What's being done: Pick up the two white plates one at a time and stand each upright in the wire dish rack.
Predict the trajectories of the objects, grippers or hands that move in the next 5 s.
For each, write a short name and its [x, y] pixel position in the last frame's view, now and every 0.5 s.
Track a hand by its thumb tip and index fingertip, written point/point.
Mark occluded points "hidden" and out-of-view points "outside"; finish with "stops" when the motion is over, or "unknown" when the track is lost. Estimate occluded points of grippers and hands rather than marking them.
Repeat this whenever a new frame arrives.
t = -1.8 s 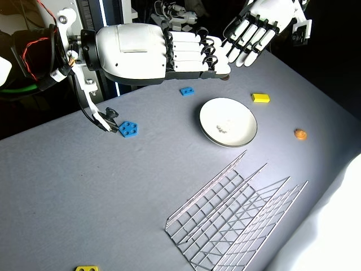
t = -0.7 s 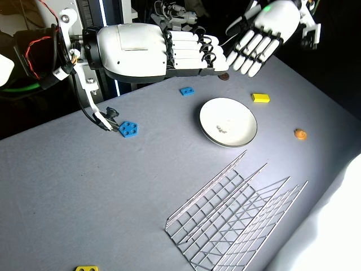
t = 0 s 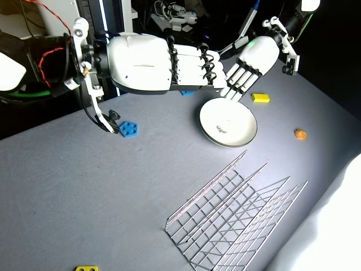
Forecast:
white plate: [228, 123] [228, 123] [228, 123] [228, 123] [226, 124] [222, 126] [219, 126] stops
left robot hand: [168, 67]/[219, 57] [172, 76]/[222, 69] [176, 86]/[224, 82] [177, 86]/[225, 81] [177, 91]/[226, 83] [176, 103]/[225, 90] [175, 115]/[225, 100] [178, 124]/[226, 108] [184, 130]/[228, 113] [188, 134]/[230, 116] [192, 133]/[226, 119]
right robot hand: [219, 55]/[222, 94] [221, 65]/[223, 102] [222, 74]/[224, 109] [222, 76]/[225, 111] [217, 78]/[219, 113] [211, 82]/[213, 116] [209, 85]/[210, 117] stops

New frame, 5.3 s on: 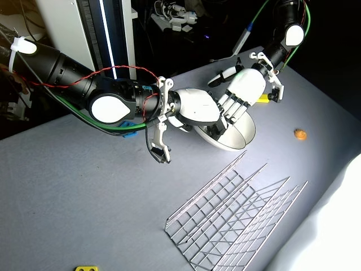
white plate: [218, 126] [218, 127] [217, 127] [217, 124] [217, 120] [218, 117] [219, 114] [222, 109] [227, 103] [238, 118] [250, 133]
left robot hand: [195, 130]/[221, 120] [194, 128]/[218, 121] [193, 127]/[217, 121] [192, 125]/[217, 118] [196, 122]/[220, 115] [201, 115]/[226, 113] [206, 109]/[231, 111] [211, 102]/[236, 108] [218, 95]/[242, 106] [228, 106]/[255, 110] [237, 116]/[268, 115]
right robot hand: [209, 85]/[210, 116] [209, 80]/[214, 111] [218, 69]/[223, 102] [232, 59]/[243, 96] [236, 53]/[250, 90] [238, 54]/[254, 91] [240, 54]/[257, 91] [243, 55]/[259, 92] [246, 55]/[262, 94] [241, 59]/[256, 94] [236, 62]/[250, 93]

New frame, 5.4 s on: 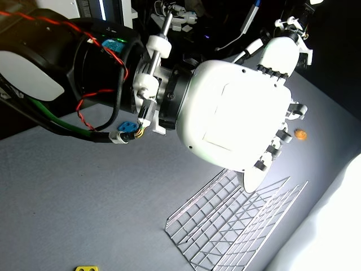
white plate: [259, 145] [262, 156] [258, 172] [255, 180] [253, 185] [252, 192] [251, 200] [251, 207] [245, 214] [240, 220] [236, 223]
left robot hand: [245, 125]/[279, 119] [249, 136]/[282, 136] [246, 150]/[278, 159] [246, 154]/[275, 170] [246, 156]/[274, 178] [248, 161]/[273, 185] [251, 169]/[272, 192] [254, 177]/[271, 199] [250, 185]/[264, 206] [246, 192]/[258, 213] [242, 198]/[254, 217]
right robot hand: [231, 64]/[246, 93] [227, 68]/[242, 99] [225, 70]/[235, 106] [224, 72]/[234, 109] [223, 75]/[234, 111] [223, 77]/[234, 112] [223, 78]/[235, 113] stops

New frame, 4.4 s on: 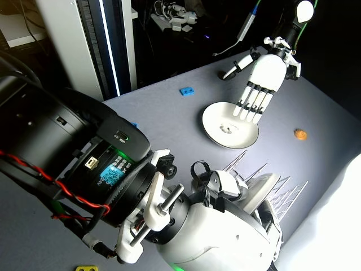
white plate: [240, 219] [237, 222] [233, 226] [231, 228] [232, 228] stops
white plate: [231, 125] [231, 125] [231, 125] [231, 125] [231, 125] [231, 125] [231, 125] [231, 125] [233, 125] [237, 125] [240, 125]
left robot hand: [247, 191]/[259, 212] [243, 197]/[255, 216] [239, 202]/[251, 220] [237, 205]/[249, 223] [238, 204]/[250, 222] [246, 203]/[261, 228] [259, 202]/[280, 237] [272, 201]/[298, 247] [265, 174]/[297, 208] [253, 141]/[291, 157] [241, 108]/[285, 107]

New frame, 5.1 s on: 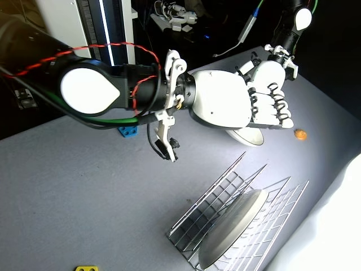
white plate: [241, 125] [241, 125] [241, 125] [241, 125] [241, 125] [239, 124] [236, 127] [232, 130] [227, 130] [224, 130] [235, 119]
left robot hand: [239, 102]/[284, 97] [219, 117]/[261, 109] [212, 122]/[255, 110] [214, 126]/[253, 112] [215, 132]/[245, 119] [219, 127]/[240, 119] [215, 131]/[237, 122] [210, 134]/[234, 126] [210, 125]/[235, 122] [212, 121]/[236, 122] [223, 111]/[248, 115]
right robot hand: [227, 82]/[239, 117] [227, 82]/[239, 117] [227, 82]/[239, 117] [227, 82]/[239, 117] [227, 82]/[239, 117] [227, 82]/[240, 117] [230, 80]/[242, 117] [239, 76]/[256, 112] [244, 68]/[263, 104] [241, 66]/[259, 103] [244, 63]/[262, 102]

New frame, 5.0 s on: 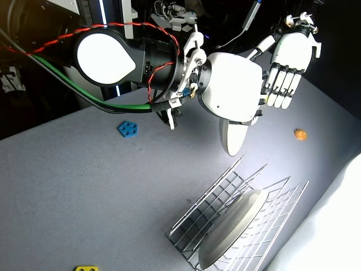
white plate: [234, 229] [234, 229] [234, 229] [234, 229] [234, 229] [235, 230] [235, 230] [235, 231] [235, 236] stops
white plate: [235, 119] [247, 109] [249, 124] [250, 138] [249, 146] [255, 152] [252, 162] [250, 168] [247, 180] [243, 183] [242, 184]
left robot hand: [223, 111]/[248, 115] [235, 100]/[261, 104] [237, 112]/[267, 114] [239, 124]/[272, 124] [239, 132]/[272, 135] [245, 136]/[279, 140] [245, 146]/[278, 153] [242, 154]/[275, 162] [239, 167]/[269, 176] [234, 170]/[263, 180] [232, 171]/[260, 180]

